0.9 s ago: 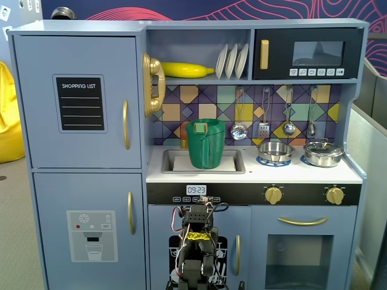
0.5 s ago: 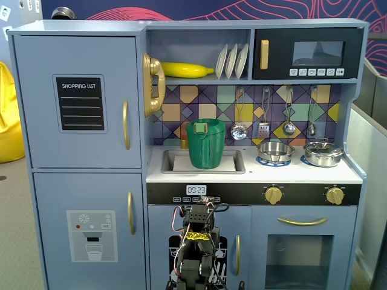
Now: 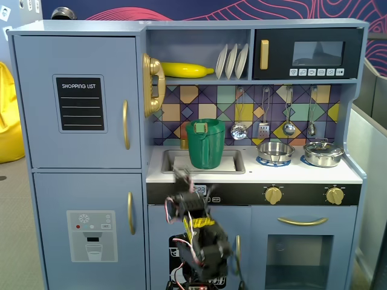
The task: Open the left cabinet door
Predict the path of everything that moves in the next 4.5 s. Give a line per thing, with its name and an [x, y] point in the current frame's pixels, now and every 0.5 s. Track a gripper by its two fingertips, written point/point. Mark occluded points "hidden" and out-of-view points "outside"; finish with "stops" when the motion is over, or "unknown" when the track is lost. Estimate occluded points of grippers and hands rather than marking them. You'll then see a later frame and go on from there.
blue cabinet door with shopping list: [80, 102] [80, 102] [80, 102] [75, 106] [72, 109] [67, 110] [48, 115] stops
gripper: [180, 218]/[180, 218] [148, 139]/[140, 140] [132, 127]/[124, 129] [109, 129]/[102, 131] [142, 129]/[139, 130] [121, 137]/[121, 137] [117, 151]/[117, 151] [196, 232]/[196, 232] [203, 255]/[203, 255] [204, 256]/[203, 256]

